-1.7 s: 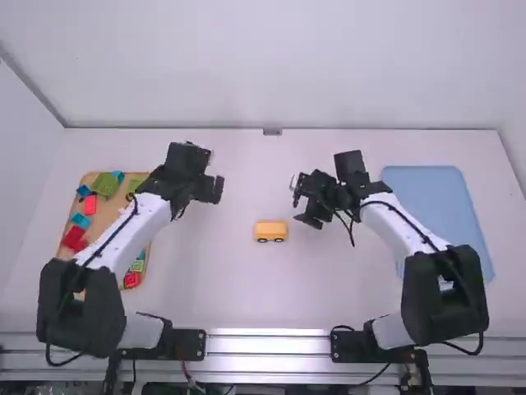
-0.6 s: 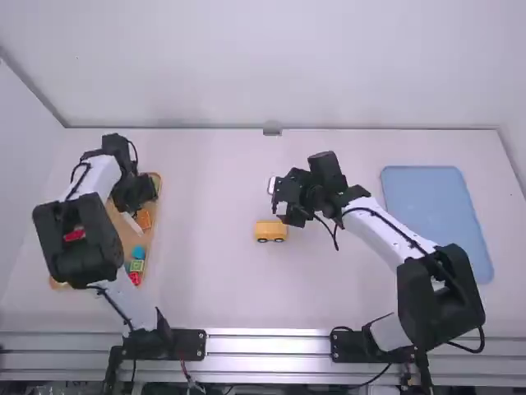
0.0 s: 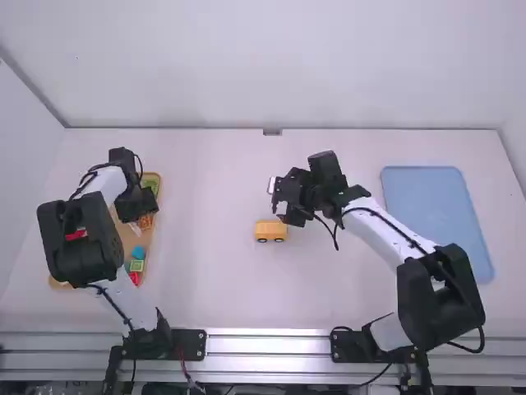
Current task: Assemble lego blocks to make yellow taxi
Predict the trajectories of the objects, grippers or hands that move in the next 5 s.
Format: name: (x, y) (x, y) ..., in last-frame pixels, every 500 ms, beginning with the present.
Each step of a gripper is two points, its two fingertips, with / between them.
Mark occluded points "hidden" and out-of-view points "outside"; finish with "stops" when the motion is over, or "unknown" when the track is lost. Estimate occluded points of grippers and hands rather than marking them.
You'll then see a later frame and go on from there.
yellow lego brick: (144, 219) (144, 219) hidden hidden hidden (187, 175) (219, 181) (240, 183) (247, 181) (260, 163) (277, 153)
robot's left gripper: (136, 219)/(153, 213) (134, 224)/(151, 219) (136, 228)/(150, 223) (139, 230)/(148, 227) (137, 224)/(146, 221) (159, 181)/(168, 180) (225, 185)/(231, 191) (245, 186)/(248, 194) (247, 185)/(249, 193) (243, 176)/(253, 205) (243, 178)/(253, 205)
robot's right gripper: (278, 214)/(284, 180) (278, 213)/(284, 179) (276, 214)/(282, 180) (276, 214)/(282, 180) (276, 214)/(282, 180) (261, 189)/(273, 155) (249, 193)/(247, 159) (247, 191)/(242, 176) (246, 190)/(243, 179) (246, 187)/(243, 179) (281, 139)/(285, 134)

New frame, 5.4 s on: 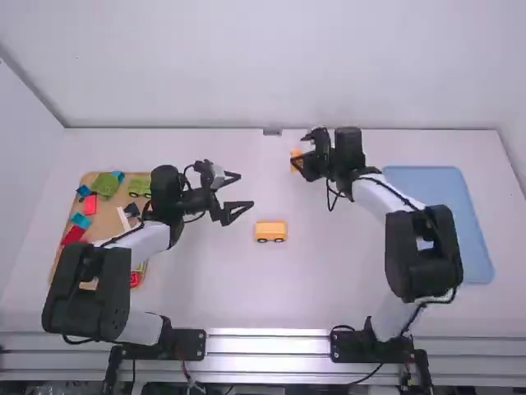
yellow lego brick: (296, 160) hidden hidden hidden (314, 229) stops
robot's left gripper: (241, 176)/(252, 203) (236, 170)/(251, 195) (235, 173)/(251, 196) (235, 173)/(251, 196) (235, 174)/(251, 197) (230, 170)/(249, 192) (224, 168)/(245, 187) stops
robot's right gripper: (293, 160)/(299, 157) (318, 213)/(326, 208) (312, 233)/(313, 226) (311, 237)/(312, 220) (304, 227)/(308, 198) (303, 204)/(314, 177) (308, 213)/(321, 187) (313, 218)/(328, 193) (314, 229)/(323, 201) (310, 234)/(316, 206) (316, 240)/(319, 214)

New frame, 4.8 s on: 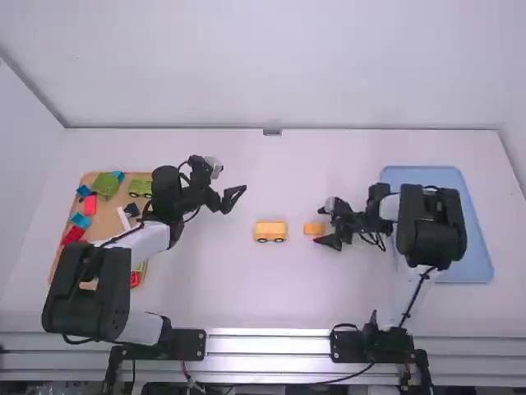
yellow lego brick: (314, 229) (314, 229) (314, 229) (314, 229) (314, 229) (316, 227) (317, 226) (316, 223) (307, 219) (297, 218) (289, 220)
robot's left gripper: (223, 167)/(245, 187) (223, 167)/(245, 187) (223, 167)/(245, 186) (223, 167)/(245, 186) (230, 179)/(248, 201) (235, 184)/(249, 210) (235, 183)/(249, 209) (252, 199)/(262, 227) (260, 213)/(264, 244) (265, 213)/(267, 242) (270, 224)/(270, 243)
robot's right gripper: (314, 240)/(318, 212) (315, 239)/(316, 214) (315, 236)/(317, 218) (313, 235)/(314, 223) (312, 234)/(312, 226) (310, 236)/(310, 222) (316, 234)/(317, 222) (315, 237)/(315, 229) (308, 222)/(307, 213) (298, 225)/(297, 216) (297, 226)/(295, 217)

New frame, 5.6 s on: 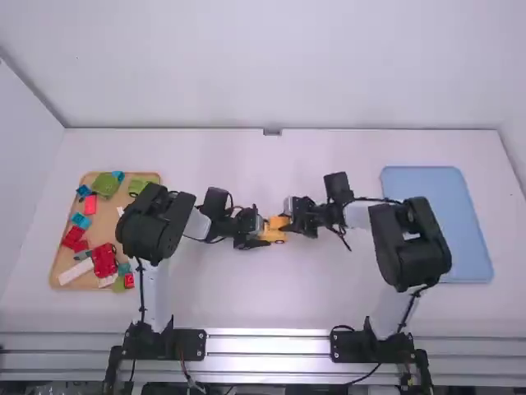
yellow lego brick: (279, 222) (275, 226) stops
robot's right gripper: (279, 227)/(279, 218) (273, 228)/(274, 220) (273, 231)/(273, 223) (271, 232)/(271, 224) (271, 233)/(271, 225) (271, 233)/(270, 225) (270, 234)/(269, 226) (269, 233)/(269, 225) (272, 232)/(271, 224) (272, 236)/(270, 224) (273, 240)/(271, 210)

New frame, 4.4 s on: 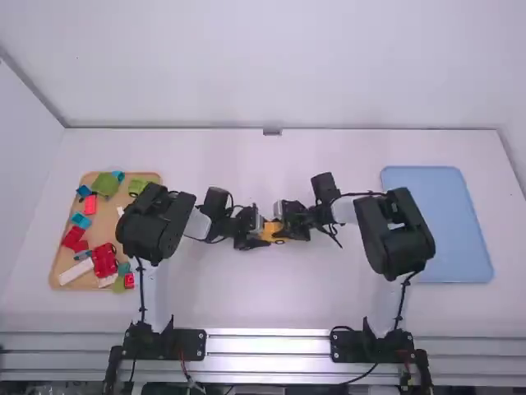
yellow lego brick: (273, 228) (273, 227) (272, 227) (271, 227) (270, 228) (271, 223) (312, 206) (398, 186) (424, 207) (425, 221) (424, 221)
yellow lego car base with wheels: (271, 233) (272, 232) (271, 232) (270, 231) (270, 232) (271, 228) (313, 210) (399, 190) (422, 211) (422, 223) (422, 222)
robot's left gripper: (270, 225)/(270, 243) (270, 224)/(270, 242) (269, 221)/(270, 246) (262, 213)/(265, 243) (235, 191)/(250, 221) (206, 178)/(235, 198) (202, 174)/(232, 192) (196, 168)/(227, 185) (196, 169)/(227, 186) (196, 169)/(228, 185) (182, 173)/(217, 179)
robot's right gripper: (272, 235)/(271, 224) (270, 246)/(268, 217) (292, 225)/(299, 196) (280, 239)/(289, 211) (269, 240)/(272, 211) (260, 237)/(261, 222) (303, 218)/(309, 204) (401, 187)/(419, 181) (413, 208)/(430, 210) (407, 207)/(438, 213) (404, 178)/(441, 183)

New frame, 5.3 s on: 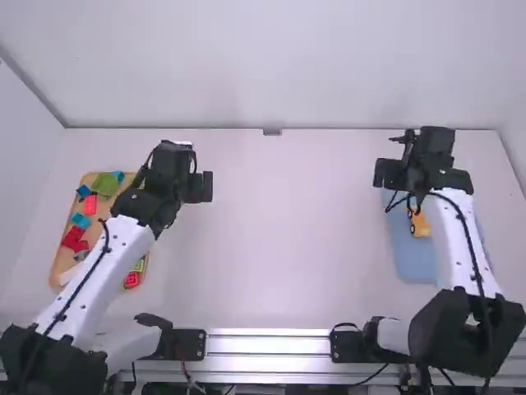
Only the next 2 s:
robot's left gripper: (168, 178)/(206, 179) (157, 166)/(194, 166) (145, 168)/(171, 169) (148, 182)/(160, 182) (161, 211)/(161, 211)
robot's right gripper: (377, 171)/(415, 174) (359, 162)/(394, 161) (371, 164)/(398, 164) (383, 175)/(397, 175) (382, 209)/(382, 209)

